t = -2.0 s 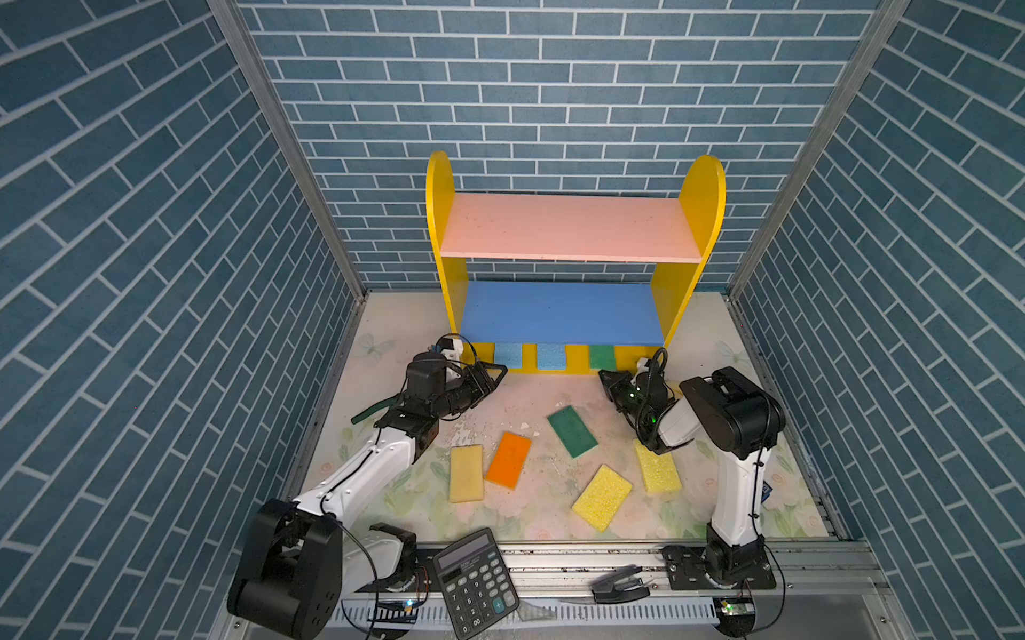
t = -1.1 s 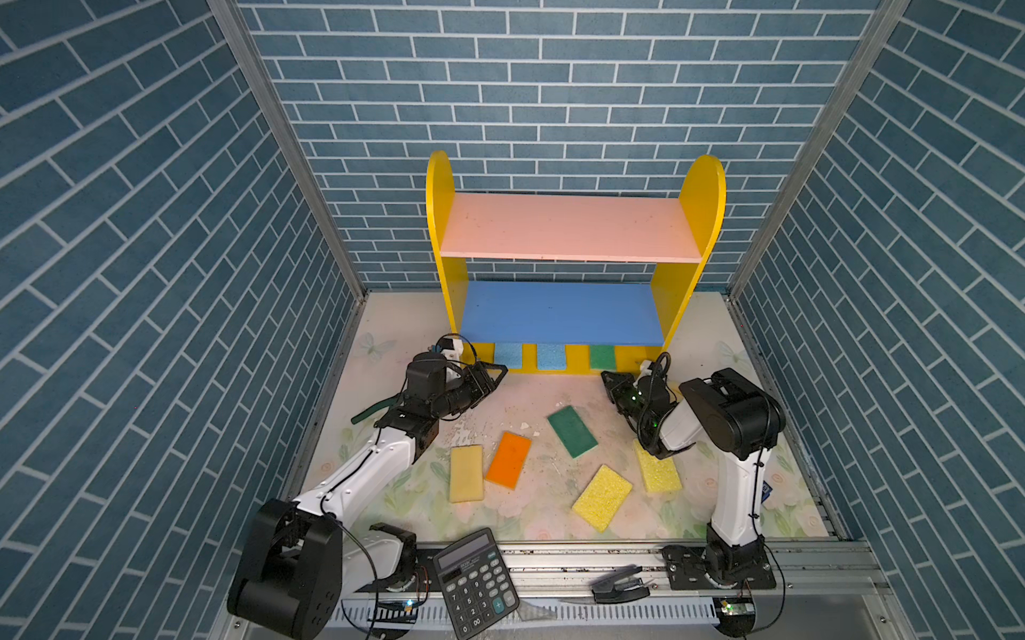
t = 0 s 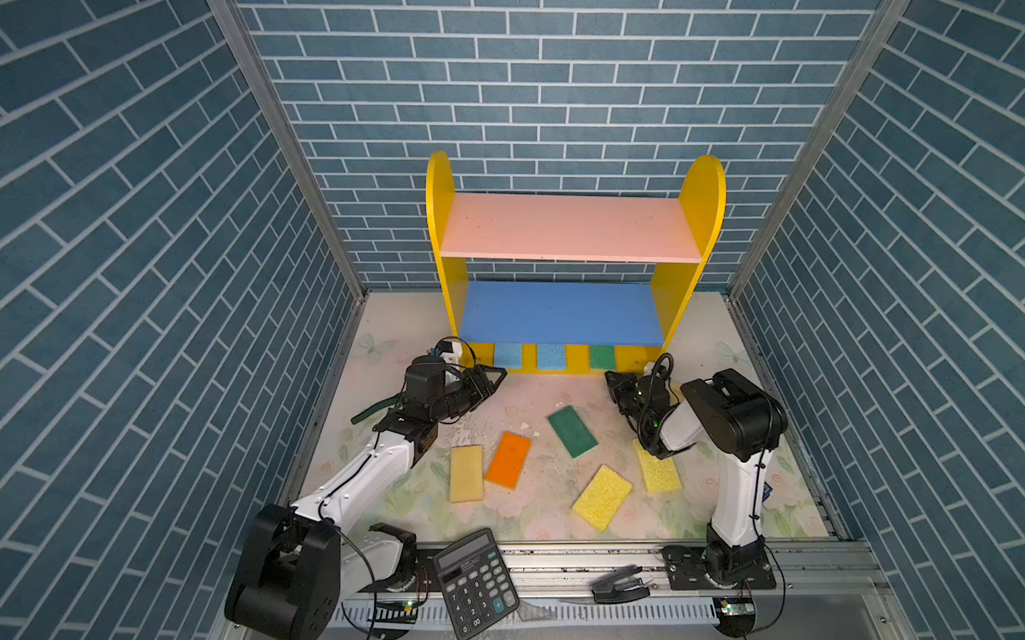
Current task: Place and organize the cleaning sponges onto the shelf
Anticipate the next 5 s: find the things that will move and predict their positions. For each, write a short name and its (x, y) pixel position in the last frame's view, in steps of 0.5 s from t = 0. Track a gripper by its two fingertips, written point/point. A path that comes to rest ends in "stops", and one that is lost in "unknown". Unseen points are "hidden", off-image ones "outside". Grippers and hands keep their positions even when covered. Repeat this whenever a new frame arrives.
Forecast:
dark green sponge: (572, 430) (572, 430) (572, 430) (572, 430) (560, 424) (529, 385) (506, 343) (504, 315) (507, 315) stops
robot's left gripper: (493, 383)/(506, 372) (494, 384)/(506, 373) (493, 376)/(506, 366) (482, 379)/(495, 370) (476, 411)/(489, 401) (473, 413)/(484, 403) (450, 431)/(465, 421) stops
robot's right gripper: (608, 373)/(608, 373) (607, 371)/(607, 371) (590, 387)/(591, 387) (586, 413)/(601, 416) (568, 430)/(578, 431) (552, 418)/(553, 418) (516, 335)/(516, 335) (512, 315)/(513, 315) (515, 318)/(515, 318) stops

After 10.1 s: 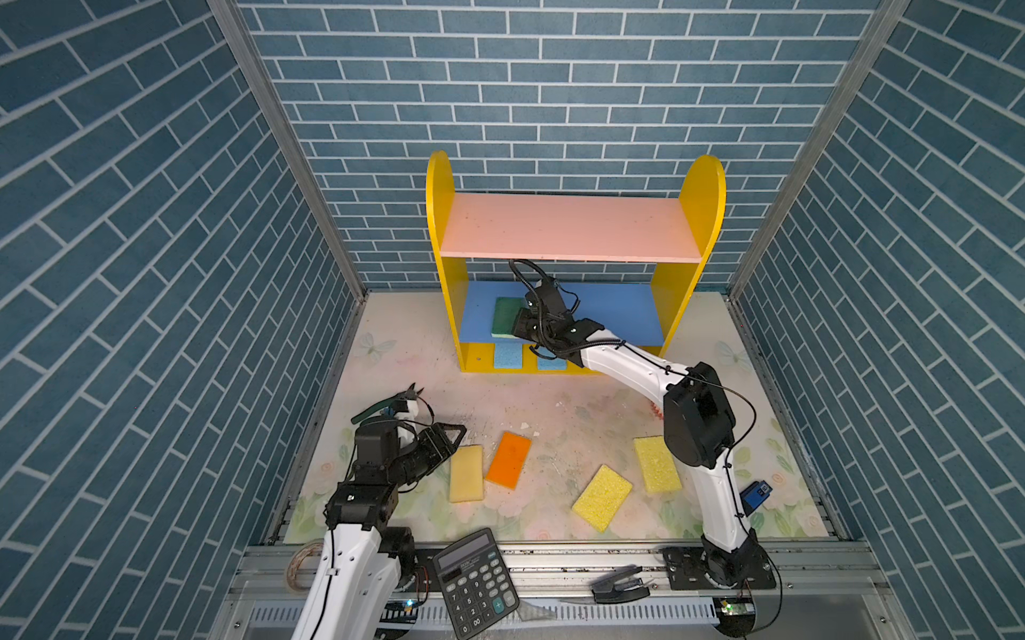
orange sponge: (509, 459) (509, 459) (509, 459) (509, 459) (509, 459) (509, 459) (509, 458) (518, 450) (528, 422) (538, 388) (546, 368)
robot's left gripper: (451, 442)/(465, 429) (451, 443)/(465, 430) (451, 443)/(465, 430) (451, 443)/(466, 430) (450, 416)/(466, 408) (482, 448)/(503, 447) (489, 454)/(506, 453) (514, 448)/(515, 448) (523, 418)/(524, 418) (525, 387)/(526, 386) (533, 372)/(534, 372)
robot's right gripper: (519, 319)/(520, 320) (519, 317)/(523, 319) (518, 316)/(524, 318) (538, 309)/(545, 311) (525, 400)/(544, 398) (560, 419)/(581, 419) (593, 423)/(614, 426) (586, 425)/(606, 429) (566, 409)/(584, 412) (557, 392)/(574, 392) (547, 382)/(551, 383)

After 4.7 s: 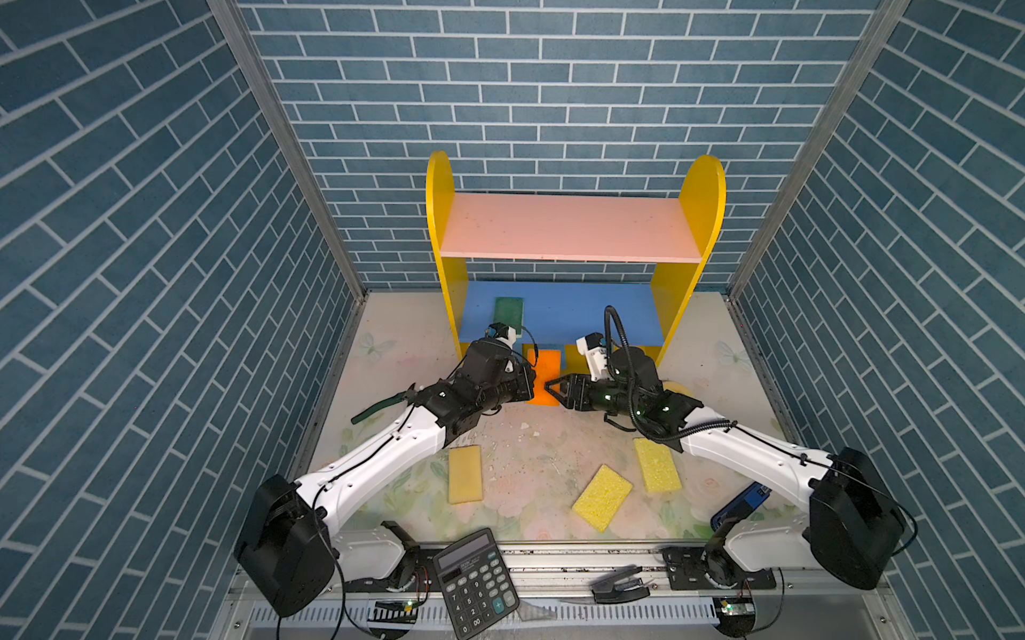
orange sponge: (544, 378) (547, 359) (548, 336) (549, 314) stops
robot's left gripper: (533, 374)/(534, 374) (528, 372)/(540, 370) (466, 363)/(490, 359) (435, 384)/(462, 378) (419, 392)/(447, 385) (421, 393)/(449, 386) (421, 393)/(449, 386) (425, 393)/(453, 387) stops
robot's right gripper: (547, 386)/(559, 386) (548, 381)/(549, 381) (559, 320)/(559, 320) (552, 317)/(553, 317) (560, 323)/(560, 323) (561, 322)/(561, 323) (559, 321)/(560, 321) (556, 320)/(557, 320) (555, 320)/(559, 322) stops

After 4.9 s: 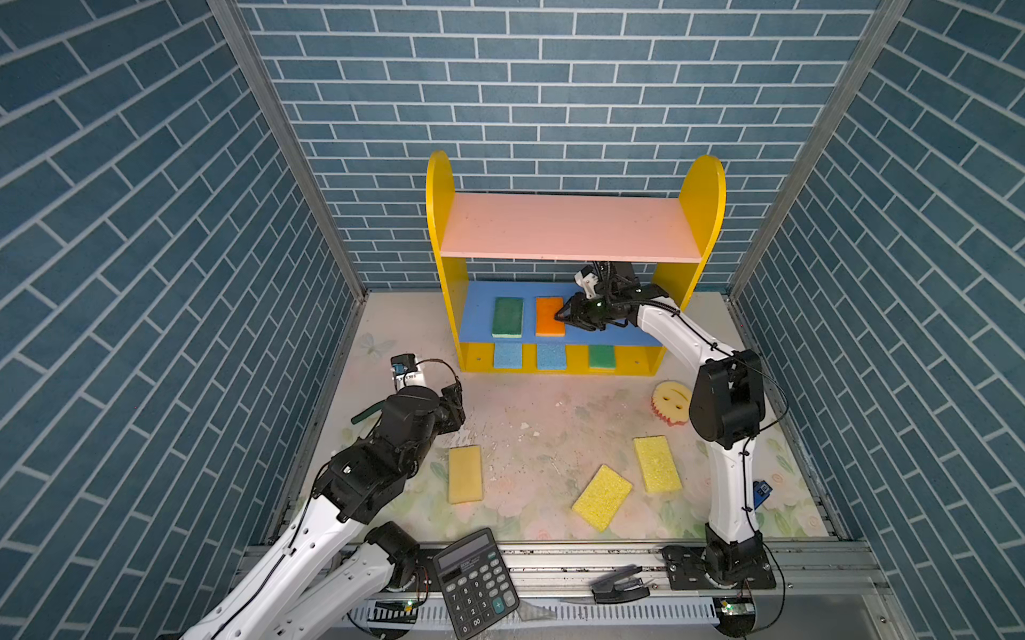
tan and orange two-sided sponge: (466, 474) (466, 474) (466, 474) (466, 474) (466, 473) (470, 467) (489, 441) (505, 398) (498, 388) stops
robot's left gripper: (430, 393)/(458, 387) (430, 393)/(458, 387) (420, 412)/(454, 404) (412, 467)/(446, 456) (429, 479)/(457, 468) (451, 472)/(467, 465) (475, 442)/(477, 441) (494, 397)/(496, 396) (489, 395)/(490, 395) (486, 390)/(486, 390) (483, 390)/(484, 389)
robot's right gripper: (556, 317)/(564, 320) (567, 317)/(577, 321) (577, 340)/(588, 342) (574, 360)/(586, 358) (584, 358)/(598, 357) (582, 367)/(596, 366) (570, 368)/(583, 366) (530, 377)/(544, 374) (509, 376)/(521, 375) (511, 387)/(524, 383) (503, 395)/(504, 394)

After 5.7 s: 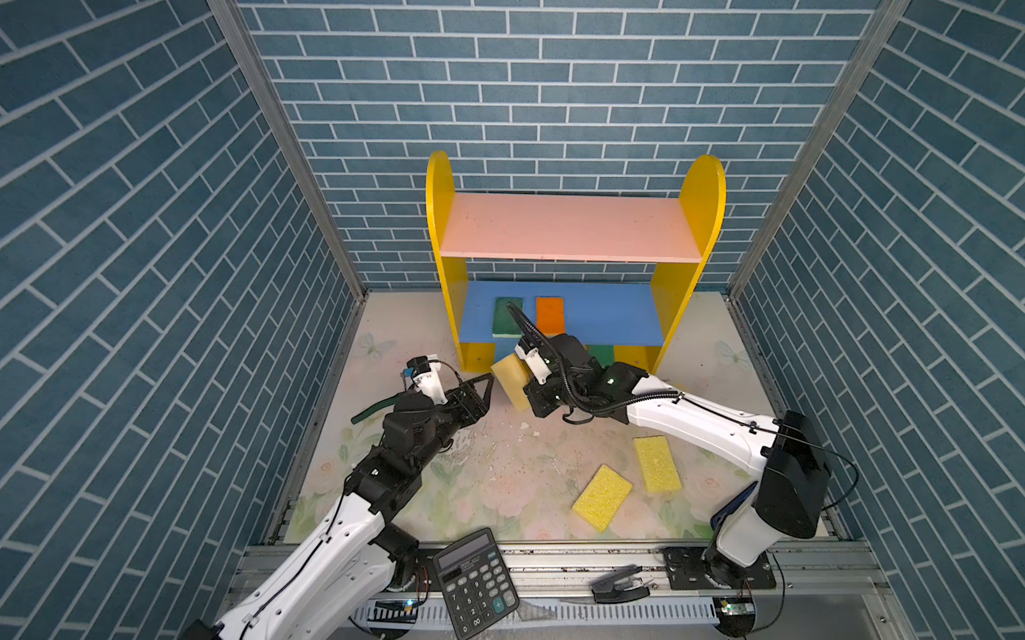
tan and orange two-sided sponge: (516, 381) (501, 389) (493, 386) (490, 381) (492, 371) (500, 354) (492, 348) (490, 346) (518, 335) (566, 326) (602, 328)
robot's left gripper: (474, 386)/(493, 377) (502, 389)/(518, 381) (500, 384)/(508, 381) (497, 372)/(499, 371) (492, 361)/(494, 360) (500, 344)/(500, 343) (497, 339)/(496, 338) (492, 335)/(491, 334) (471, 346)/(480, 342) (447, 368)/(465, 361) (442, 372)/(462, 366)
robot's right gripper: (525, 390)/(526, 390) (511, 404)/(511, 403) (501, 405)/(501, 405) (492, 402)/(503, 391) (523, 356)/(528, 356) (508, 360)/(512, 361) (503, 358)/(507, 360) (504, 354)/(504, 354) (524, 349)/(524, 350) (595, 341)/(596, 341) (612, 336)/(612, 336)

